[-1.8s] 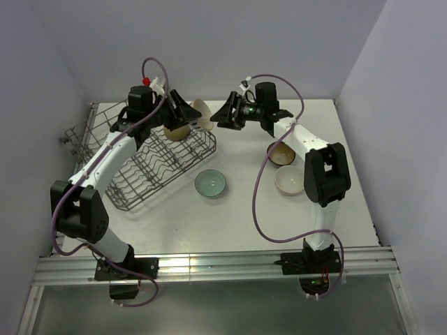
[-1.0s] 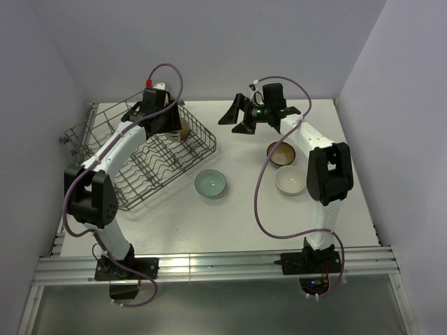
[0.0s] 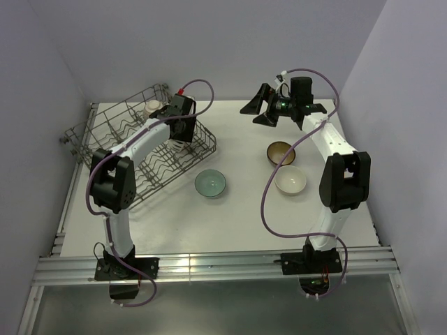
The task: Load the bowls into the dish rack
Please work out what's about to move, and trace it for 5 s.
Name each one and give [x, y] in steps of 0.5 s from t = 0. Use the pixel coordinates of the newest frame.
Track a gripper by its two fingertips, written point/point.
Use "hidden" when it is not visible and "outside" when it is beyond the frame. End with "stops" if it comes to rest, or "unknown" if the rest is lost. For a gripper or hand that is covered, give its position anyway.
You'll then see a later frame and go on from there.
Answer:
white bowl with dark stripes: [178, 140] [183, 144] [185, 144] [189, 145] [190, 144] stops
robot's left gripper: [172, 136]/[187, 139] [176, 139]/[190, 143] [176, 139]/[197, 145] [180, 141]/[202, 146] [174, 122]/[193, 124] [191, 145]/[194, 145] [189, 154]/[191, 154] [181, 148]/[188, 148] [164, 119]/[184, 122] [136, 125]/[152, 119] [121, 123]/[139, 121]
robot's right gripper: [241, 111]/[253, 121] [241, 113]/[253, 122] [241, 114]/[253, 122] [241, 114]/[254, 122] [251, 117]/[267, 121] [257, 121]/[273, 125] [257, 124]/[273, 128] [258, 125]/[274, 129] [267, 133]/[286, 134] [286, 151]/[304, 152] [288, 155]/[296, 155]

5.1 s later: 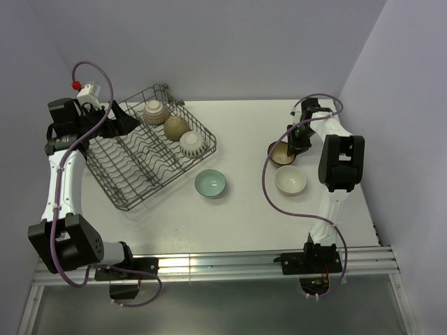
dark brown bowl with tan interior: [281, 154] [277, 141] [262, 105] [217, 129] [203, 141] [201, 141] [200, 141] [197, 144] [159, 123] [118, 118] [96, 131]
robot's left gripper: [121, 124]/[139, 122] [118, 119]/[136, 118] [127, 110]/[140, 109] [170, 134]/[180, 137] [181, 151]/[190, 149] [190, 152]/[197, 149] [192, 149]/[196, 145] [189, 152]/[194, 147] [151, 132]/[161, 125] [108, 119]/[126, 116] [89, 129]/[108, 131]
robot's right gripper: [288, 155]/[294, 155] [287, 146]/[288, 146] [269, 107]/[271, 107] [216, 129]/[217, 129] [209, 139]/[210, 139] [206, 139]/[207, 139] [205, 140]/[206, 140] [199, 143]/[207, 140] [200, 139]/[215, 135] [206, 140]/[223, 136] [209, 141]/[226, 136]

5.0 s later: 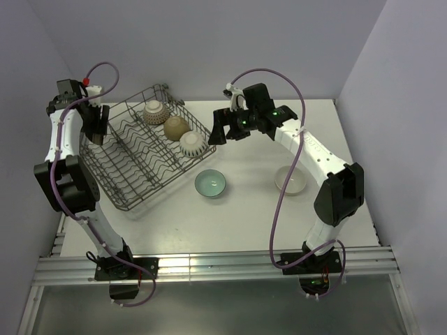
dark brown bowl with tan interior: [94, 132] [89, 135] [89, 136] [94, 139] [98, 141] hidden hidden [103, 144] stops
robot's left gripper: [88, 131]/[106, 133] [80, 132]/[98, 138] [78, 127]/[95, 135] [88, 134]/[104, 142] [87, 134]/[102, 144] [89, 134]/[103, 145] [88, 135]/[104, 148] [86, 135]/[105, 150] [84, 132]/[103, 147] [84, 132]/[101, 144] [88, 136]/[103, 146]
robot's right gripper: [209, 142]/[226, 137] [213, 143]/[230, 139] [214, 143]/[231, 138] [214, 144]/[231, 139] [215, 144]/[232, 139] [216, 144]/[233, 140] [216, 145]/[233, 140] [216, 145]/[233, 140] [216, 145]/[233, 140] [217, 147]/[234, 142] [218, 150]/[235, 145]

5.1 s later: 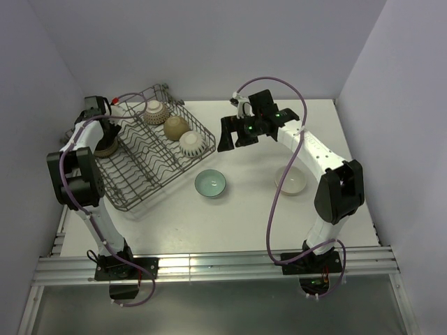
cream bowl with orange motif: [290, 180] [290, 180] [290, 180] [290, 180] [289, 177] [271, 147] [221, 124] [205, 132] [206, 131] [203, 130] [176, 126]
robot's left gripper: [88, 136]/[102, 145] [85, 130]/[104, 140] [88, 116]/[112, 126] [113, 113]/[134, 121] [122, 124]/[141, 130] [123, 121]/[142, 126] [142, 113]/[156, 113] [182, 133]/[192, 131] [194, 138]/[203, 136] [193, 138]/[202, 135] [166, 134]/[176, 128]
robot's right gripper: [219, 149]/[236, 145] [225, 149]/[242, 145] [273, 149]/[292, 146] [296, 173]/[314, 171] [301, 179]/[301, 179] [283, 154]/[283, 154] [229, 124]/[229, 124] [214, 133]/[214, 133] [214, 133]/[214, 133] [213, 134]/[215, 134] [207, 136]/[218, 138]

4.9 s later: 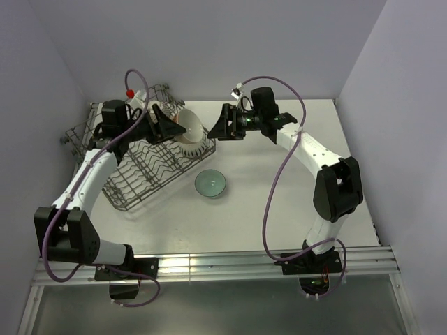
cream bowl with orange motif: [188, 126] [121, 124] [113, 136] [105, 149] [104, 157] [109, 160] [115, 163] stops
robot's left gripper: [176, 135]/[185, 129] [112, 129]/[129, 127] [95, 138]/[114, 144] [93, 152]/[111, 160] [94, 147]/[111, 157] [98, 151]/[114, 162] [104, 155]/[119, 166] [103, 155]/[122, 168] [104, 156]/[125, 169] [104, 154]/[125, 167] [108, 144]/[131, 154]
robot's right gripper: [207, 136]/[218, 138] [209, 140]/[222, 141] [212, 147]/[225, 146] [214, 151]/[228, 149] [215, 151]/[229, 148] [215, 151]/[230, 148] [216, 152]/[231, 149] [216, 153]/[231, 150] [216, 153]/[232, 150] [217, 153]/[232, 150] [222, 164]/[236, 160]

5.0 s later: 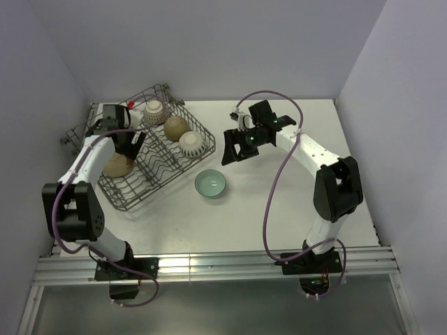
pale green bowl: [210, 184] [210, 184] [208, 184] [209, 151] [207, 123] [201, 129] [199, 132] [201, 133] [197, 134] [176, 133] [146, 140]
robot's left gripper: [108, 144]/[131, 154] [123, 125]/[147, 133] [142, 130]/[161, 138] [158, 127]/[169, 131] [181, 141]/[182, 137] [189, 137]/[186, 132] [192, 138]/[189, 134] [192, 137]/[189, 134] [191, 139]/[190, 135] [165, 135]/[167, 130] [127, 143]/[136, 139]
robot's right gripper: [222, 164]/[236, 160] [217, 182]/[228, 178] [219, 182]/[219, 181] [217, 151]/[217, 151] [213, 125]/[213, 125] [204, 135]/[204, 135] [203, 136]/[203, 136] [203, 136]/[203, 136] [201, 140]/[202, 145] [211, 136]/[213, 141] [220, 133]/[228, 136]

